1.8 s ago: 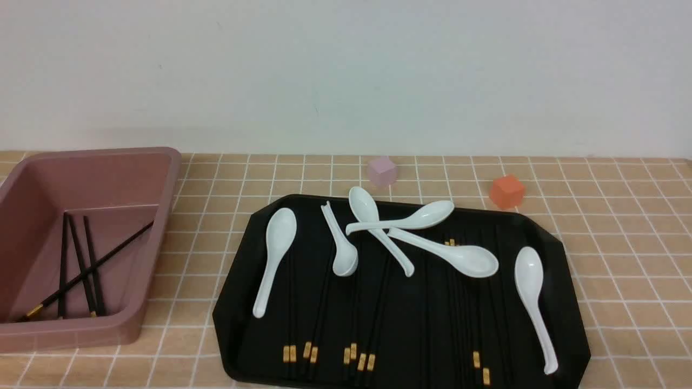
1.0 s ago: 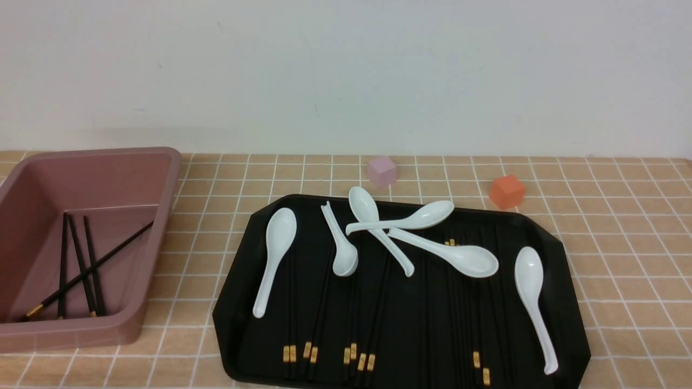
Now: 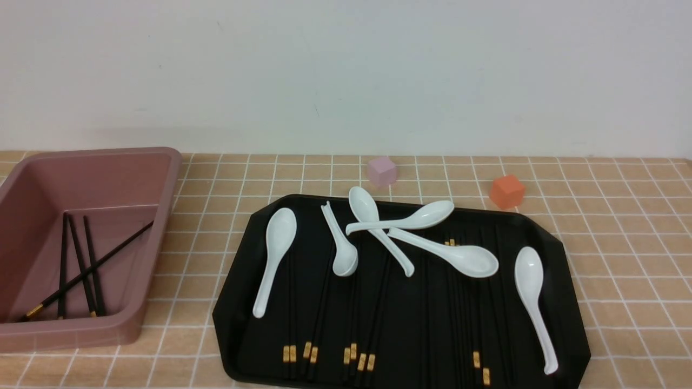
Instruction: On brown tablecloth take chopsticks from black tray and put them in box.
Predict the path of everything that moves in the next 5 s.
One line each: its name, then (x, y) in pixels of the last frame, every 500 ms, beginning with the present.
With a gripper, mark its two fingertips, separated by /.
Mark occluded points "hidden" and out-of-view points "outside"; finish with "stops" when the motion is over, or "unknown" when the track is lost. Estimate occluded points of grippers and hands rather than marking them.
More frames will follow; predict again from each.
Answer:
pair of black chopsticks with gold bands: (292, 301) (292, 301) (292, 301) (292, 301) (292, 301) (292, 301) (292, 301) (291, 301) (289, 301) (288, 302) (294, 276)
robot's left gripper: outside outside (30, 377)/(21, 358) outside (173, 313)/(173, 313) (279, 351)/(292, 349) (267, 327)/(292, 321) (277, 323)/(301, 316) (279, 324)/(298, 319) (282, 328)/(293, 325) (290, 318)/(301, 316)

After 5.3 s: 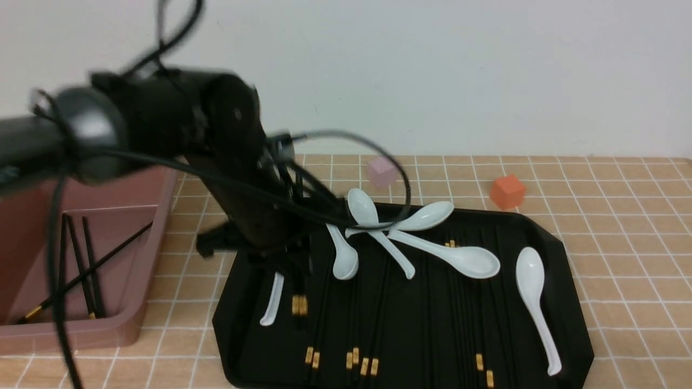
pair of black chopsticks with gold bands: (298, 256) (71, 182) (31, 222) (54, 257) (59, 269) stops
robot's left gripper: (295, 275)/(307, 272) (72, 187)/(86, 183) (31, 249)/(44, 245) (26, 266)/(61, 255) (5, 207)/(5, 207) outside outside outside outside outside outside

